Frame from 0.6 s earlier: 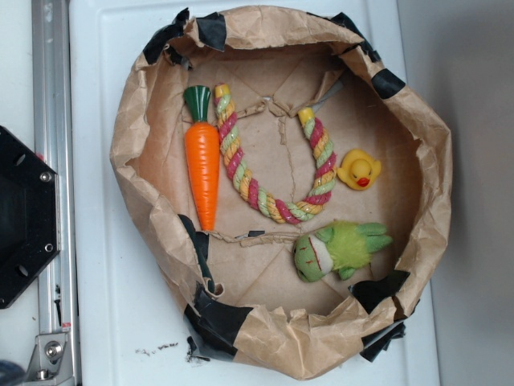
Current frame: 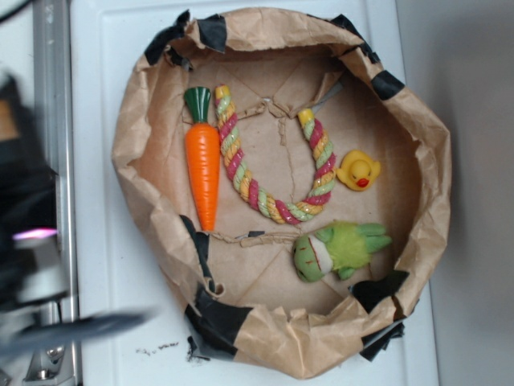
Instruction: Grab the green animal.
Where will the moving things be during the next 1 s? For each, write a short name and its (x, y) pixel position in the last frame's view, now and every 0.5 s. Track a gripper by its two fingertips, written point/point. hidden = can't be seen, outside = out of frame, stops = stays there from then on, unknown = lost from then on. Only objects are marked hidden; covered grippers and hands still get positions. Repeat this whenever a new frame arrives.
black robot gripper: outside (197, 165)/(260, 160) (304, 193)/(357, 187)

